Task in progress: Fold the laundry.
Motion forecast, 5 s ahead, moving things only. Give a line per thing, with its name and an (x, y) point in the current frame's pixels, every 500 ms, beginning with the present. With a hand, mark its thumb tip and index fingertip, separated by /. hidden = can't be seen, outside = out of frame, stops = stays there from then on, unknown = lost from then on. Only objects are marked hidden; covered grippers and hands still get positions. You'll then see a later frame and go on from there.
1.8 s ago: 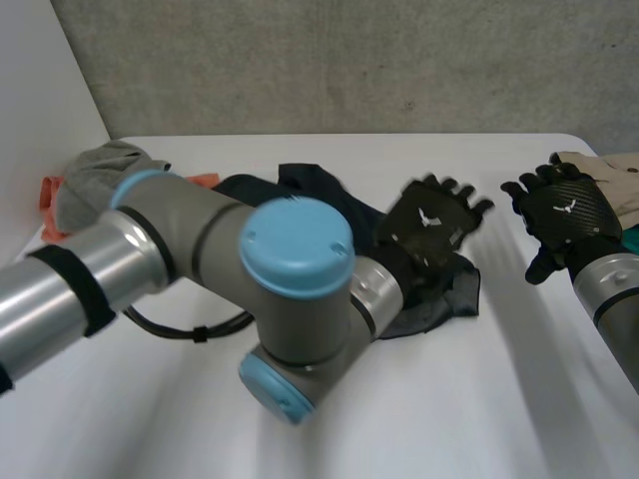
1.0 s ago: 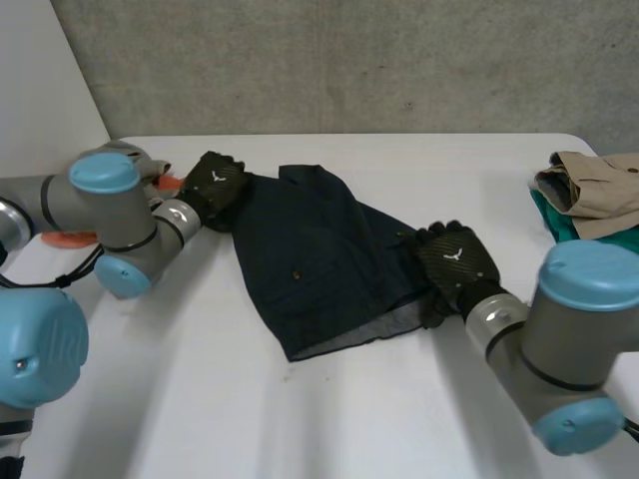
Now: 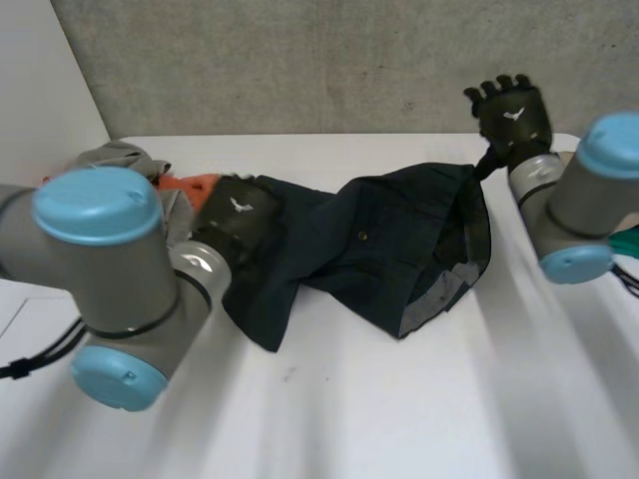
dark navy shorts: (359, 245) (352, 248) (331, 202) (311, 143) (334, 255) (334, 281) (341, 265) (353, 238) (364, 212) (361, 227) (357, 242)
left robot hand: (252, 271)/(280, 205) (244, 289)/(263, 244) (240, 299)/(254, 267) outside (224, 88)/(226, 11) (225, 281)/(244, 183) (221, 327)/(251, 244) (227, 209)/(250, 145) (234, 92)/(250, 45) (232, 211)/(257, 162) (230, 329)/(264, 279)
right robot hand: (477, 176)/(466, 92) (434, 233)/(418, 181) (407, 267)/(389, 235) outside (453, 106)/(450, 29) (471, 253)/(442, 160) (493, 289)/(451, 216) (496, 210)/(467, 158) (499, 130)/(482, 100) (490, 214)/(464, 179) (481, 297)/(445, 257)

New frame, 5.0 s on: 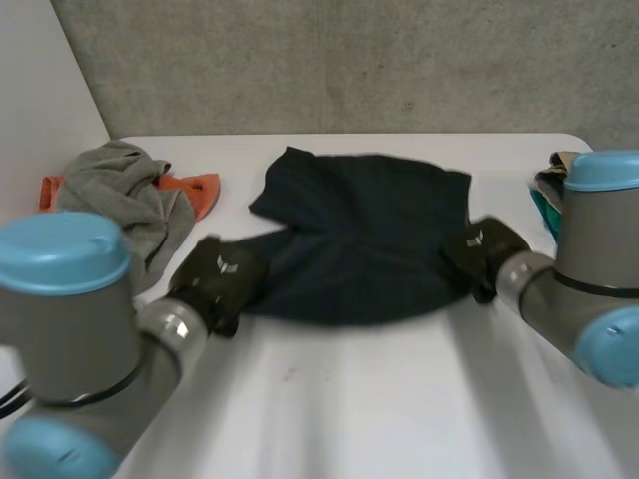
dark navy shorts: (357, 242) (369, 307) (375, 272) (377, 257) (400, 277) (401, 292) (391, 293) (391, 293) (387, 287) (440, 158) (578, 159)
left robot hand: (230, 329)/(264, 279) (268, 297)/(300, 244) (276, 212)/(302, 132) (282, 204)/(317, 118) (287, 219)/(317, 121) (310, 184)/(331, 68) (332, 263)/(347, 169) (375, 261)/(426, 160) (402, 241)/(488, 131) (408, 191)/(498, 57) (419, 188)/(507, 46)
right robot hand: (481, 297)/(445, 257) (509, 321)/(479, 284) (496, 243)/(474, 172) (486, 264)/(470, 208) (475, 262)/(457, 226) (447, 242)/(414, 168) (446, 282)/(413, 199) (450, 337)/(407, 251) (432, 333)/(396, 252) (481, 173)/(463, 118) outside

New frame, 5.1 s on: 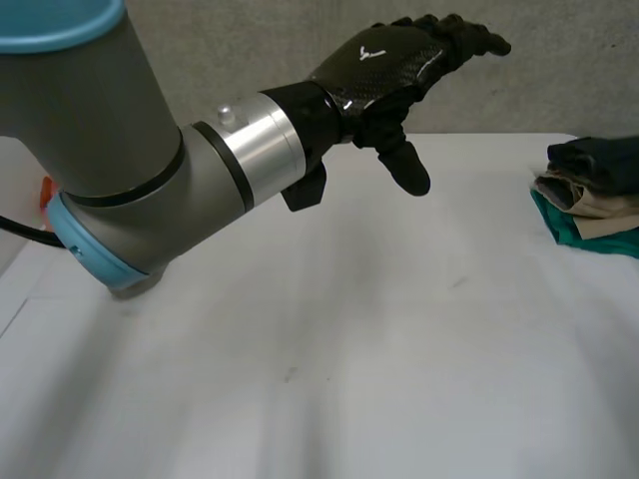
dark navy shorts: (609, 168) (611, 180) (611, 188) stops
gray towel: (124, 213) (124, 213) (124, 213) (126, 215) (194, 237) (262, 259) (329, 281) (361, 244) (370, 254) (378, 263) (384, 270)
left robot hand: (421, 191)/(508, 49) (440, 207)/(532, 66) (245, 59)/(285, 0) (106, 222)/(132, 160) (154, 230)/(189, 167) (202, 239)/(246, 174) (251, 247)/(304, 182) (254, 186)/(272, 145) (238, 223)/(260, 173) (223, 260)/(249, 200) (212, 285)/(239, 228)
right robot hand: outside outside outside (485, 280)/(439, 195) (450, 303)/(409, 214) (415, 326)/(378, 233) (380, 348)/(347, 251) (423, 215)/(409, 165) (451, 262)/(428, 201) (478, 309)/(446, 238) (506, 352)/(466, 272)

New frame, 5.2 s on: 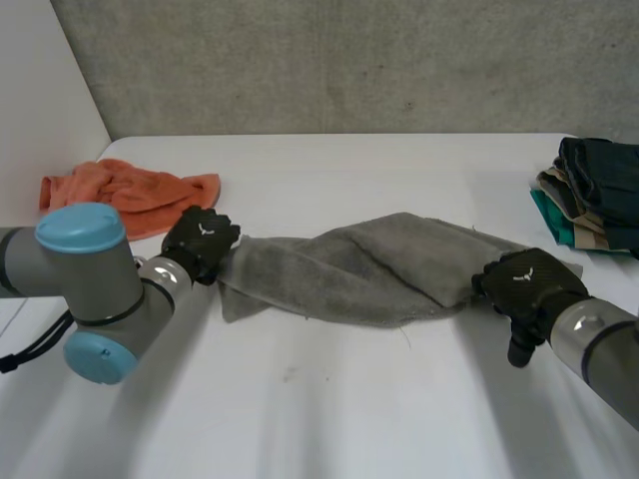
gray towel: (384, 270) (377, 266) (361, 253) (390, 186) (341, 211) (305, 212) (324, 226) (343, 239) (358, 254) (358, 274) (359, 295)
left robot hand: (214, 275)/(238, 237) (205, 239)/(222, 205) (208, 236)/(226, 200) (171, 131)/(186, 95) (195, 96)/(206, 65) (182, 128)/(189, 95) (161, 167)/(172, 133) (141, 206)/(155, 170) (125, 247)/(143, 209) (126, 296)/(147, 259) (127, 345)/(151, 308)
right robot hand: (517, 361)/(475, 282) (493, 333)/(452, 261) (446, 251)/(431, 218) (551, 105)/(529, 65) (528, 131)/(505, 74) (496, 226)/(465, 151) (529, 201)/(501, 141) (562, 177)/(537, 132) (589, 171)/(564, 138) (589, 237)/(560, 203) (589, 303)/(556, 267)

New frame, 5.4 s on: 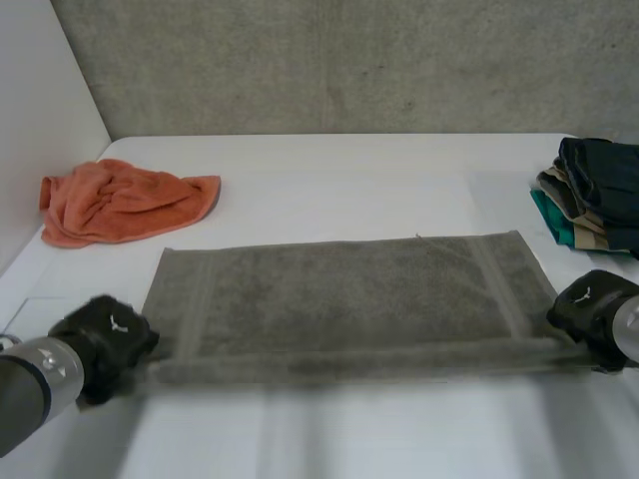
gray towel: (359, 311) (351, 287) (351, 285) (351, 285) (379, 287) (372, 283) (350, 284) (339, 295) (327, 305) stops
left robot hand: (128, 384)/(154, 347) (178, 257)/(195, 222) (193, 275)/(226, 205) (177, 226)/(197, 134) (185, 239)/(206, 146) (181, 240)/(203, 141) (182, 235)/(205, 129) (202, 233)/(228, 126) (222, 232)/(251, 123) (295, 319)/(314, 224) (289, 298)/(318, 202)
right robot hand: (589, 355)/(552, 319) (515, 243)/(495, 210) (508, 259)/(475, 191) (551, 270)/(526, 193) (605, 277)/(584, 232) (469, 280)/(443, 245) (308, 295)/(272, 251) (298, 328)/(256, 271) (288, 361)/(240, 291) (359, 326)/(329, 246) (383, 315)/(350, 229)

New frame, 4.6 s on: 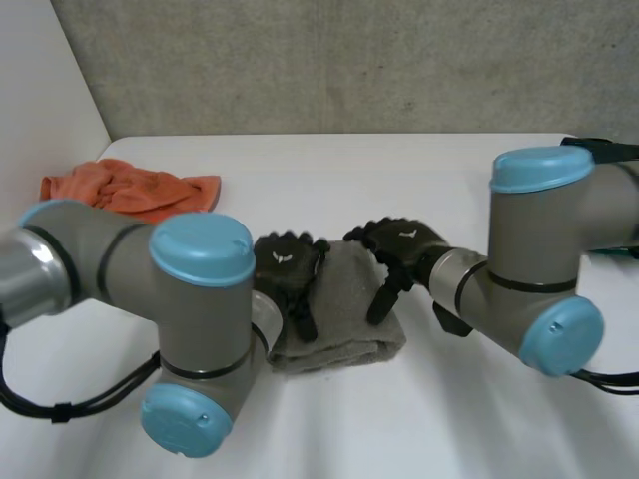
gray towel: (327, 305) (327, 305) (327, 301) (359, 246) (517, 100) (595, 143) (611, 152) stops
orange towel: (126, 203) (126, 203) (126, 203) (126, 203) (126, 203) (126, 203) (126, 203) (126, 203) (126, 203) (129, 196) (133, 188)
left robot hand: (310, 336)/(326, 244) (284, 288)/(316, 192) (344, 256)/(424, 157) (343, 245)/(418, 140) (350, 172)/(416, 46) (375, 198)/(445, 77) (306, 206)/(364, 105) (214, 210)/(256, 133) (122, 213)/(147, 161) (111, 195)/(130, 151) (119, 173)/(135, 131)
right robot hand: (373, 319)/(346, 237) (385, 314)/(350, 227) (351, 367)/(308, 290) (378, 280)/(353, 230) (534, 98)/(521, 50) outside outside outside (483, 298)/(447, 212) (483, 301)/(447, 215) (483, 305)/(447, 219)

